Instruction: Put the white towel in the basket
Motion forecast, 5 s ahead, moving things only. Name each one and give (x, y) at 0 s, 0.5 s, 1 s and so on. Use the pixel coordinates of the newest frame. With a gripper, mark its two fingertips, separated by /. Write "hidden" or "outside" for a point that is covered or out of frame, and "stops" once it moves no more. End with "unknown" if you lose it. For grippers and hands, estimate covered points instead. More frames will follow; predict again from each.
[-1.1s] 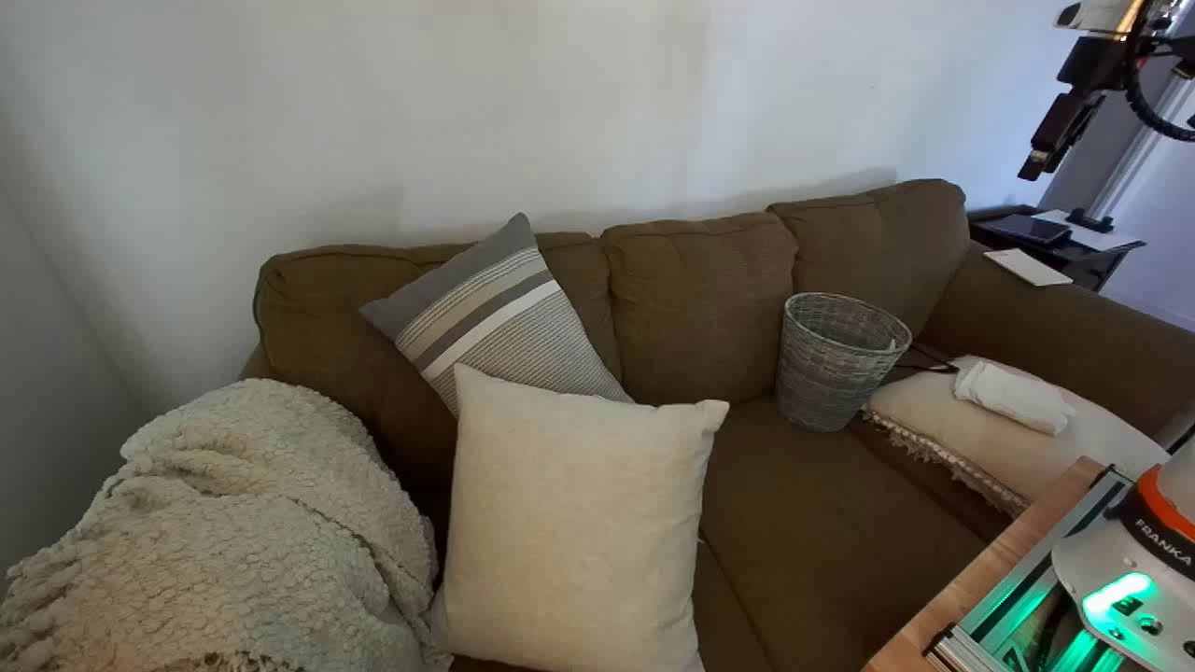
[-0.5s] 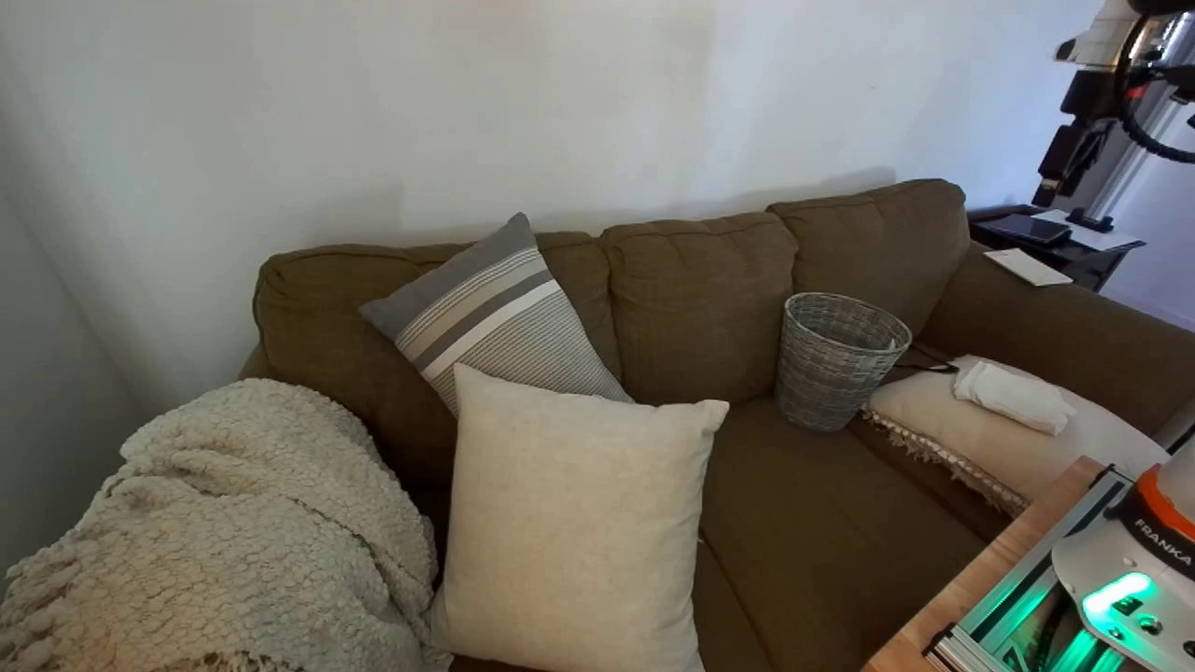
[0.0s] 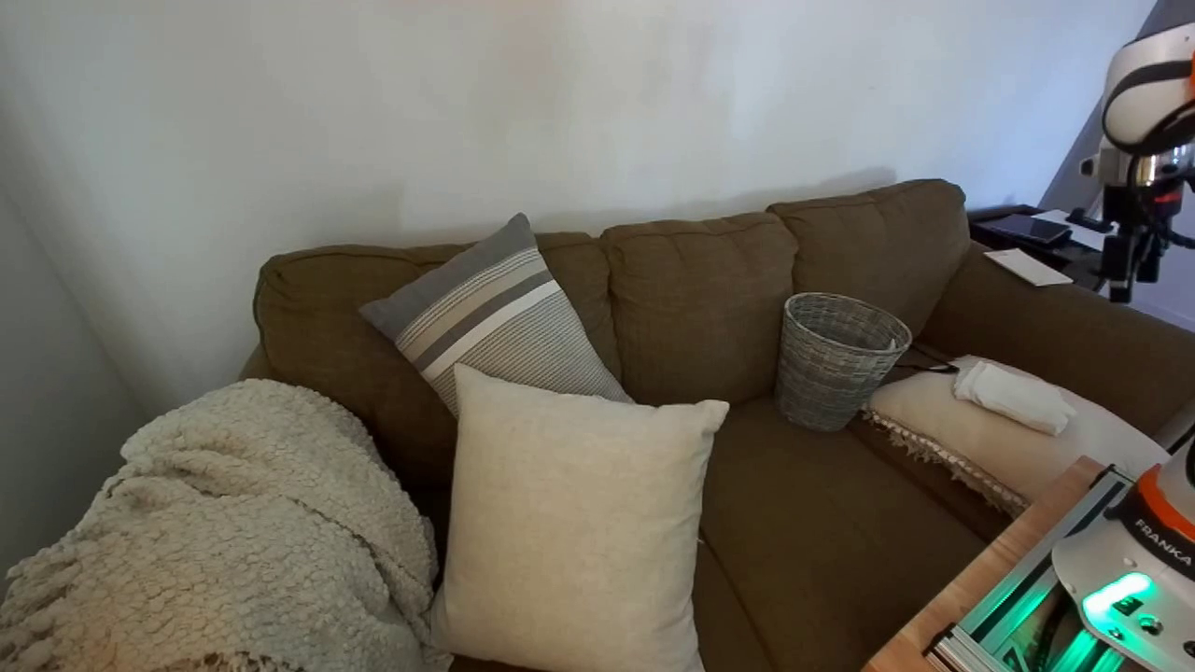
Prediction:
gripper: (1144, 279)/(1120, 298) (1177, 309)/(1155, 334) (1106, 294)/(1094, 320) (1071, 303)/(1064, 328) (1073, 286)/(1061, 320) (1105, 323)/(1091, 356) (1104, 320)/(1090, 354) (1101, 358)/(1075, 390) (1091, 416)/(1054, 441) (1072, 394)/(1033, 416) (1063, 392)/(1021, 412)

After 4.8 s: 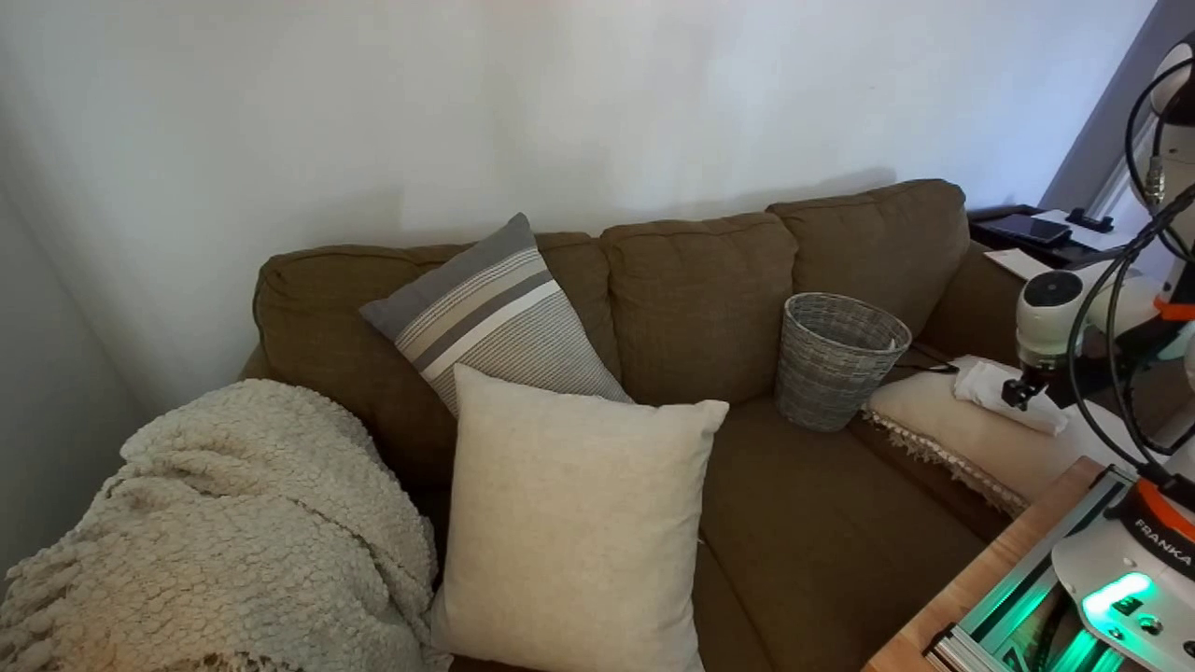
white towel: (1010, 394) (1005, 394) (1000, 389) (995, 383) (991, 379) (987, 362) (926, 288) (910, 261) (870, 310) (845, 327) (827, 358)
gripper: (1064, 384)/(1022, 405) (1043, 406)/(1003, 425) (1029, 404)/(996, 425) (1004, 391)/(984, 413) (966, 364)/(961, 371) (976, 350)/(972, 354) (922, 249)/(916, 254) (914, 230)/(908, 234) (874, 282)/(868, 285) (839, 309)/(834, 312) (828, 318)/(809, 323)

